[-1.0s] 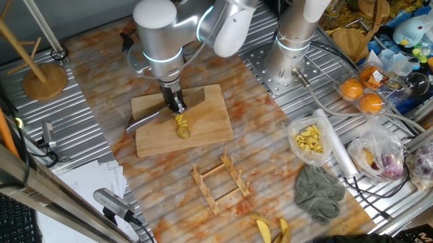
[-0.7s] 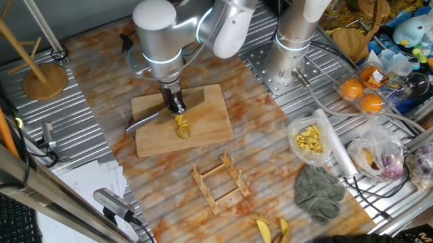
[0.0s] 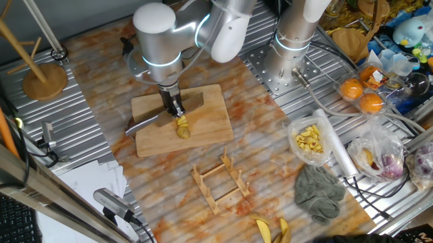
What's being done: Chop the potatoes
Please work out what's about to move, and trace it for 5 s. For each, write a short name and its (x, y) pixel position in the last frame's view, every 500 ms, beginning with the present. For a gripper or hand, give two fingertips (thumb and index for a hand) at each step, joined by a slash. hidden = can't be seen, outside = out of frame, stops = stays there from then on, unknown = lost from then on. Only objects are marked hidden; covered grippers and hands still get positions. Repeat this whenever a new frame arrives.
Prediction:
steel cleaver knife: (170, 113) (171, 113) (173, 107) (170, 111) (171, 111) (173, 110) (176, 117) (183, 132) (186, 141) stops
gripper: (175, 117)/(175, 117) (176, 119)/(175, 118) (178, 113)/(178, 113) (177, 115)/(177, 115) (177, 116)/(177, 115) (178, 115)/(178, 115) (182, 126)/(182, 126) (190, 137)/(190, 136) (193, 142)/(192, 142) stops

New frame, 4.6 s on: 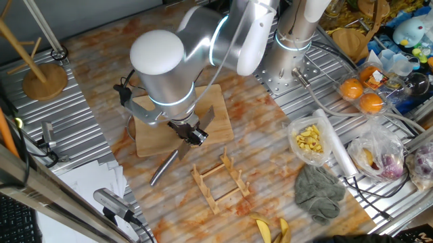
steel cleaver knife: (186, 142) (187, 141) (189, 141) (192, 147) (195, 154) (195, 158) (196, 158) (195, 154) (190, 152) (186, 155) (185, 158)
wooden peg rack: (221, 182) (221, 182) (221, 182) (221, 181) (218, 179) (206, 177) stops
human hand: outside outside (254, 215)/(230, 219) (235, 207)/(215, 206) (214, 199)/(199, 192) (207, 197)/(191, 193) (230, 204)/(211, 205) (270, 225)/(259, 222) (274, 228)/(266, 225) stops
gripper: (193, 142)/(192, 142) (194, 142)/(193, 142) (196, 143)/(196, 143) (203, 153)/(202, 152) (203, 155)/(203, 155) (204, 158)/(204, 158) (204, 159)/(204, 158) (203, 155)/(202, 155) (197, 152)/(196, 152) (195, 156)/(194, 155) (193, 159)/(193, 159)

